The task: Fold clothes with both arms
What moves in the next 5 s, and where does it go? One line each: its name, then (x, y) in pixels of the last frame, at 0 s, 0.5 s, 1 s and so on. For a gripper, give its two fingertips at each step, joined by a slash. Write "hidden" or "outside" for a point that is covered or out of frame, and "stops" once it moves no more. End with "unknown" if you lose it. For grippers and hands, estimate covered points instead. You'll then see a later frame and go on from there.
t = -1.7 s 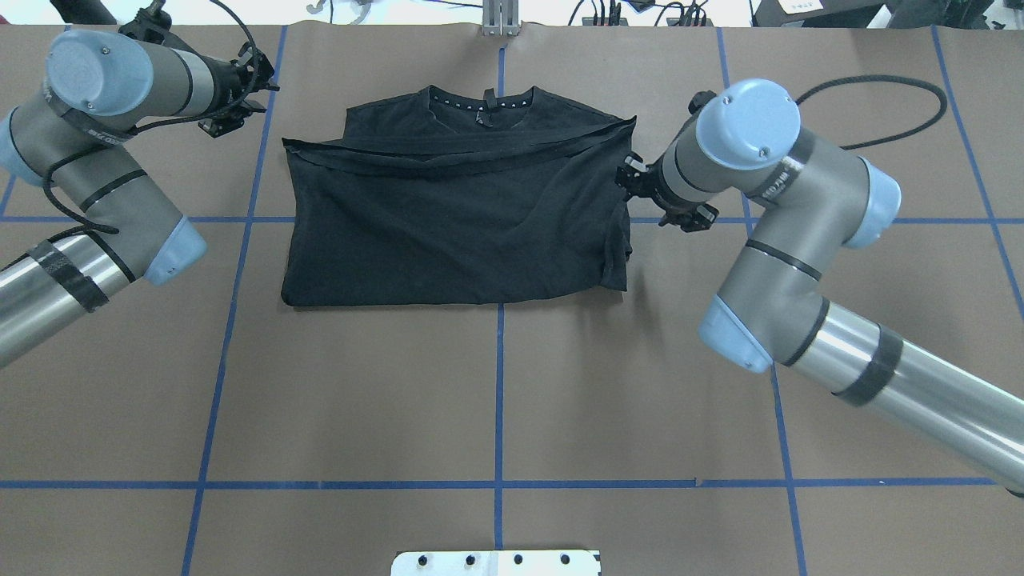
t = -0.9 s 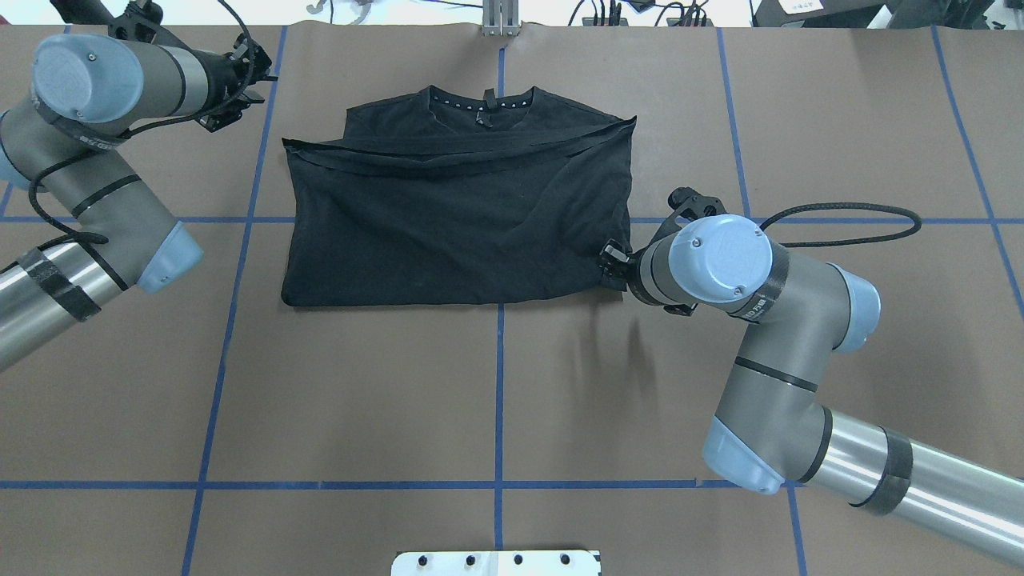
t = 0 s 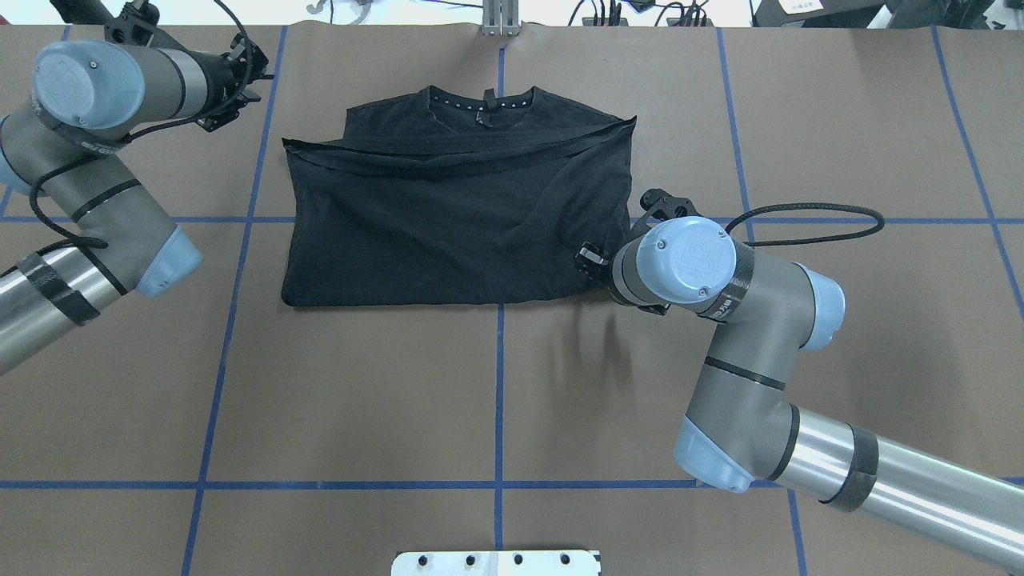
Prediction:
black T-shirt: (459, 205) (459, 205) (459, 205) (459, 205) (472, 215) (526, 305) (534, 329) (536, 344) (538, 358) stops
robot's left gripper: (256, 96)/(268, 76) (255, 99)/(267, 78) (254, 100)/(267, 80) (254, 100)/(266, 80) (260, 103)/(273, 83) (294, 99)/(308, 76) (309, 119)/(324, 95) (308, 209)/(326, 187) (317, 319)/(336, 295) (320, 343)/(342, 315) (321, 358)/(343, 330)
robot's right gripper: (594, 276)/(622, 294) (595, 272)/(622, 288) (594, 272)/(616, 285) (609, 275)/(610, 276) (636, 310)/(637, 310) (634, 481)/(635, 482) (629, 574)/outside (621, 477)/(683, 524) (609, 378)/(662, 429) (610, 363)/(663, 412) (609, 358)/(661, 407)

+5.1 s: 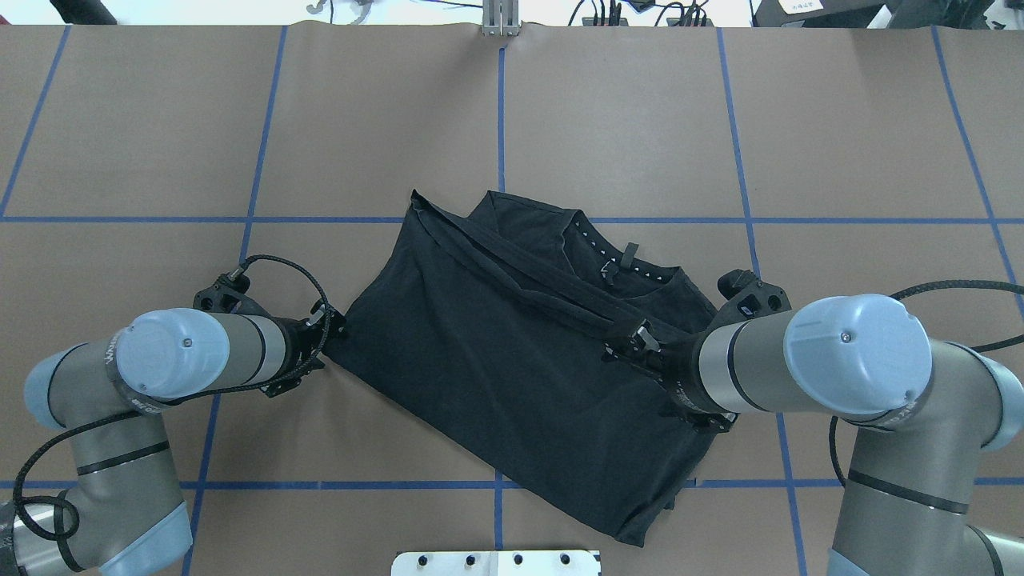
black T-shirt: (538, 358) (537, 352) (536, 345) (525, 316) (511, 271) (507, 252) stops
robot's left gripper: (321, 361)/(343, 332) (326, 363)/(344, 339) (344, 322)/(344, 322) (372, 184)/(372, 183) (415, 90)/(416, 90) (429, 71)/(434, 65) (396, 110)/(429, 78) (314, 158)/(360, 122) (282, 177)/(328, 142) stops
robot's right gripper: (608, 357)/(660, 406) (607, 357)/(659, 406) (607, 357)/(659, 406) (607, 351)/(659, 400) (603, 341)/(654, 391) (577, 325)/(627, 376) (566, 327)/(619, 369) (566, 389)/(626, 384) (588, 400)/(614, 383) (589, 388)/(608, 374) (586, 383)/(604, 369)

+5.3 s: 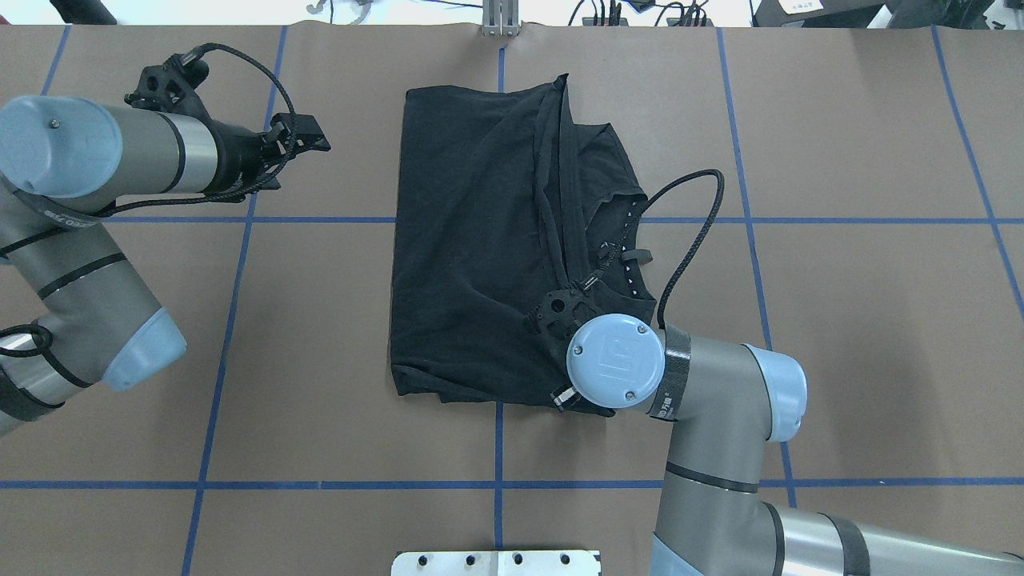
black T-shirt: (506, 253) (506, 253) (506, 253) (506, 253) (518, 260) (530, 267) stops
robot's right gripper: (586, 382)/(603, 369) (595, 376)/(595, 376) (606, 359)/(606, 359) (644, 367)/(644, 367) (658, 392)/(658, 392) (641, 394)/(662, 389) (605, 374)/(660, 394) (615, 360)/(657, 395) (629, 372)/(668, 406) (626, 382)/(665, 415) (626, 383)/(664, 414)

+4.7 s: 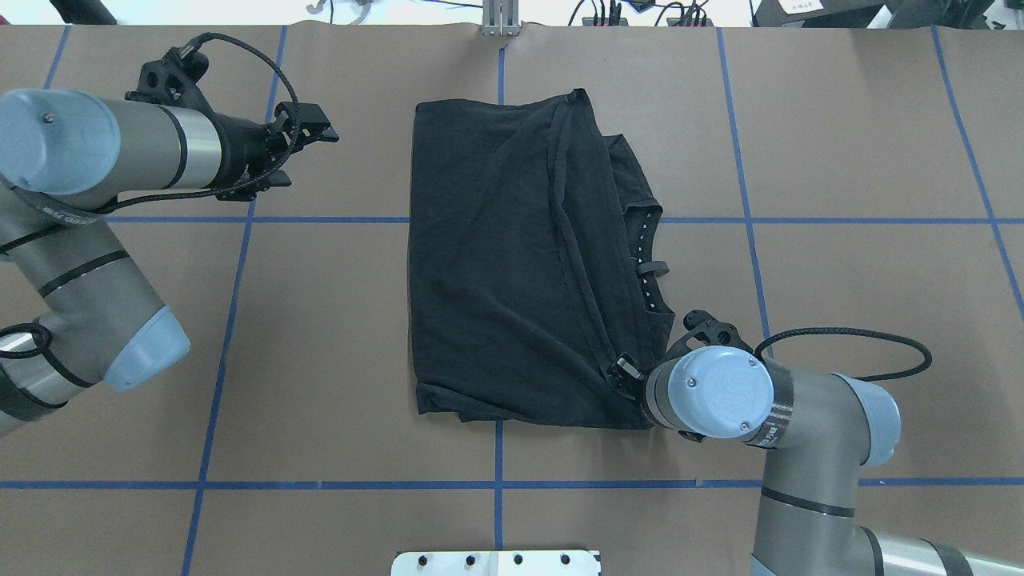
robot's right gripper: (625, 383)/(663, 415) (628, 382)/(664, 412) (632, 384)/(662, 409) (633, 381)/(661, 404) (644, 386)/(649, 390) (647, 388)/(647, 388) (637, 379)/(660, 398) (636, 378)/(663, 401) (635, 378)/(660, 399) (636, 376)/(658, 395) (647, 384)/(649, 385)

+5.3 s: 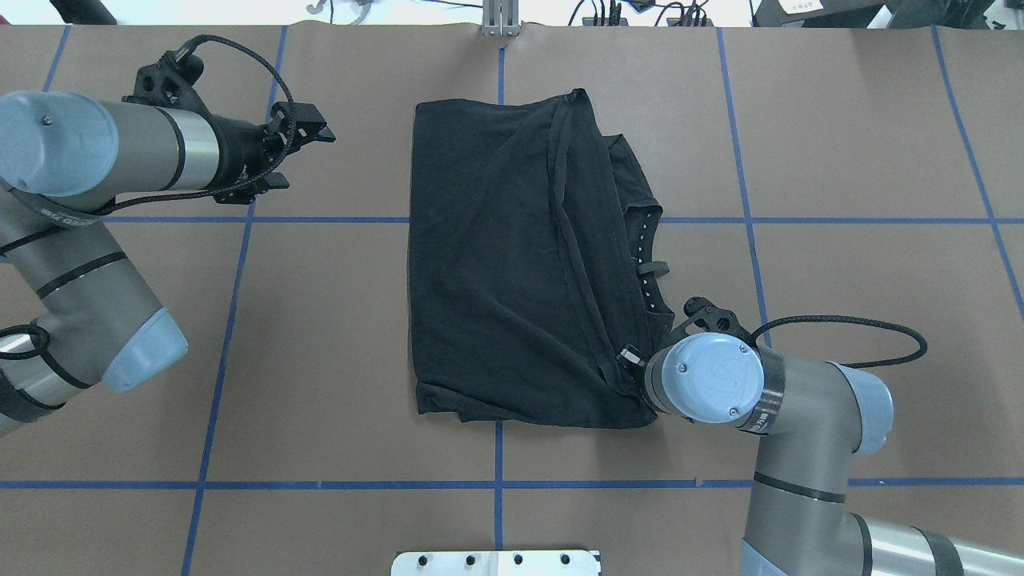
black T-shirt: (530, 267) (534, 273) (540, 281) (542, 286) stops
robot's left gripper: (287, 179)/(329, 137) (288, 179)/(330, 137) (330, 248)/(366, 199) (371, 361)/(401, 312) (399, 433)/(432, 390) (418, 450)/(451, 412) (420, 438)/(451, 401) (425, 429)/(455, 391) (427, 428)/(456, 392) (429, 429)/(458, 394) (443, 416)/(455, 401)
robot's right gripper: (648, 384)/(649, 385) (655, 387)/(656, 388) (657, 399)/(659, 401) (661, 404)/(663, 405) stops

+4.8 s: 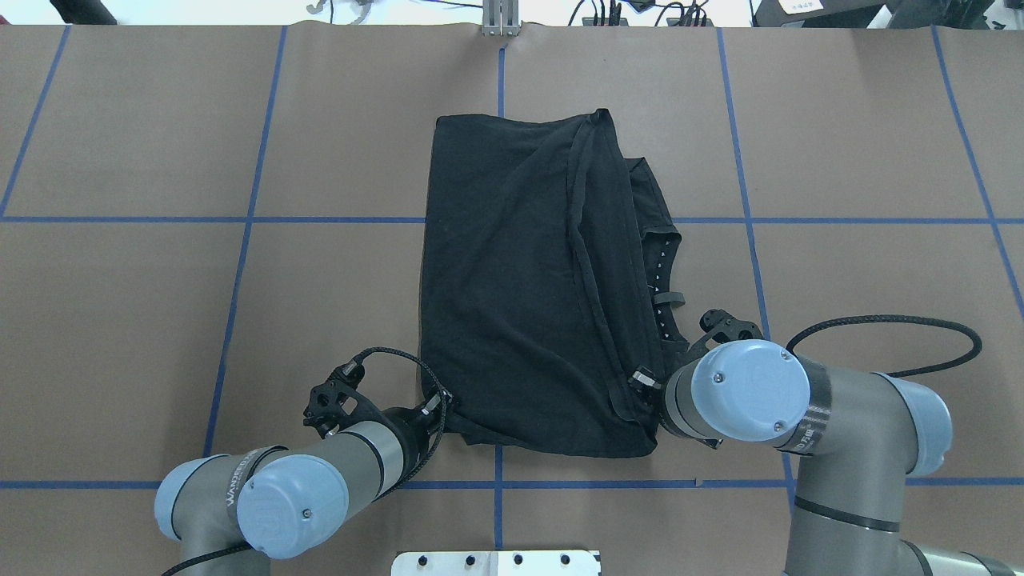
black T-shirt: (544, 290) (544, 290) (544, 296) (550, 314) (550, 298) (547, 266) (544, 245) (540, 231) (536, 218) stops
robot's left gripper: (437, 422)/(457, 397) (449, 408)/(450, 407) (447, 413)/(447, 412) (442, 420)/(443, 420) (435, 378)/(436, 377) (408, 296)/(409, 295) (403, 225)/(404, 224) (410, 168)/(411, 168) (406, 132)/(411, 126) (368, 111)/(405, 71) (337, 124)/(383, 90)
robot's right gripper: (659, 411)/(661, 412) (658, 411)/(660, 412) (661, 408)/(663, 410) (688, 417)/(690, 419) (700, 373)/(701, 375) (676, 283)/(678, 285) (662, 237)/(664, 239) (646, 201)/(648, 202) (626, 148)/(631, 152) (611, 91)/(646, 114) (654, 100)/(706, 129)

